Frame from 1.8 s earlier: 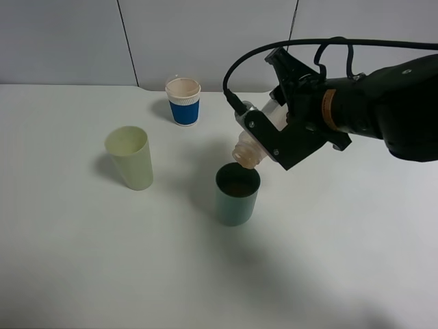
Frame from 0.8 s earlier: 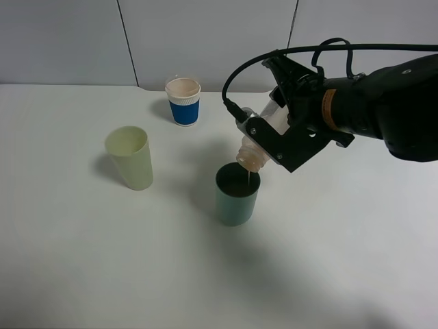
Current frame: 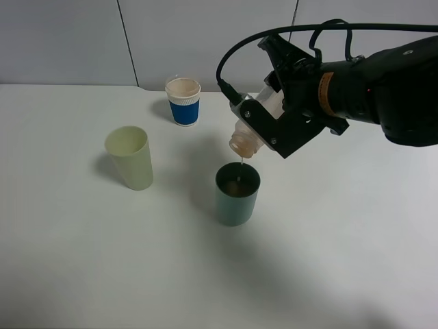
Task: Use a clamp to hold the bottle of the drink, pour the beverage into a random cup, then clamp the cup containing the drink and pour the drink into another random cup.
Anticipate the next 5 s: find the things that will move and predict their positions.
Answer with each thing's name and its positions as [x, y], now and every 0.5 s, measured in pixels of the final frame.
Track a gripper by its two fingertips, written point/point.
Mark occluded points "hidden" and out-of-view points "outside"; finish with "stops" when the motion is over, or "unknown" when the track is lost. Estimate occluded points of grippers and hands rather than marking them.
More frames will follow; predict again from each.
clear bottle with pink label: [265, 114] [273, 108] [281, 102] [300, 78] [325, 58] [346, 56] [353, 65] [337, 98] [332, 108] [331, 109] [320, 108]
right gripper: [287, 118]/[264, 82] [291, 120]/[280, 80] [295, 123]/[295, 77] [301, 106]/[315, 69] [311, 91]/[339, 65] [328, 90]/[359, 65] [333, 97]/[365, 74] [318, 123]/[348, 104] [311, 128]/[342, 114] [310, 128]/[340, 115] [300, 125]/[329, 114]

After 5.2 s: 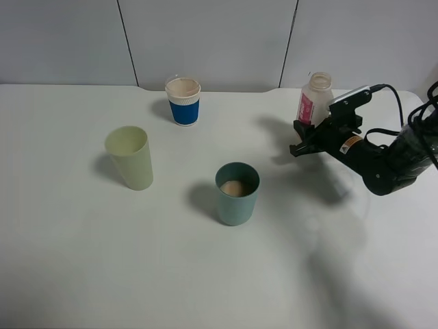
right gripper: [294, 123]/[323, 113] [293, 125]/[322, 115] [287, 126]/[324, 114] [281, 127]/[324, 112] [284, 127]/[322, 112] [296, 135]/[321, 118] [316, 145]/[320, 122] [346, 131]/[341, 102] [384, 125]/[370, 90] [423, 130]/[399, 89] outside

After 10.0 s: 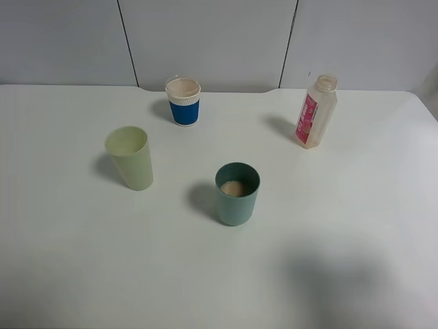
left gripper: outside outside outside outside outside [108, 201]/[62, 179] [165, 203]/[117, 177] [198, 212]/[152, 184] [218, 212]/[174, 186] [221, 221]/[178, 195] [235, 226]/[191, 199]

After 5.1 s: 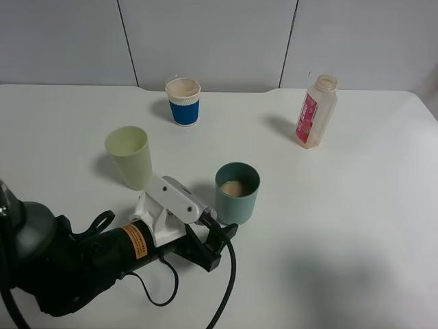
teal cup: [237, 194] [238, 194] [239, 195] [239, 195] [243, 194] [251, 193] [252, 193] [229, 192] [183, 186] [134, 191] [93, 191]
left gripper: [237, 227]/[194, 199] [251, 223]/[206, 197] [265, 219]/[218, 194] [269, 213]/[222, 189] [277, 209]/[229, 185] [285, 205]/[239, 184] [280, 204]/[239, 187] [258, 202]/[216, 186] [213, 195]/[168, 181] [165, 197]/[117, 188] [125, 197]/[76, 190]

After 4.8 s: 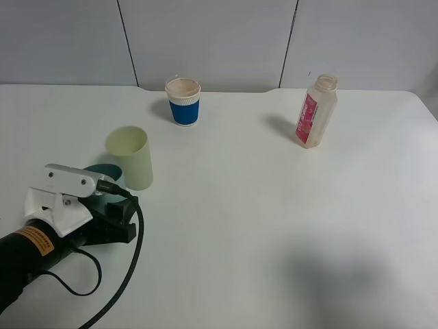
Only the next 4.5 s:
teal cup: [106, 195] [73, 185] [53, 174] [36, 146] [44, 124] [50, 110] [57, 104] [68, 102] [75, 97] [79, 98]
left gripper: [137, 200]/[89, 193] [107, 192]/[56, 185] [84, 177]/[35, 174] [70, 149]/[20, 147] [76, 129]/[27, 124] [78, 119]/[32, 108] [85, 116]/[40, 101] [96, 115]/[51, 98] [103, 111]/[59, 91] [107, 114]/[64, 93]

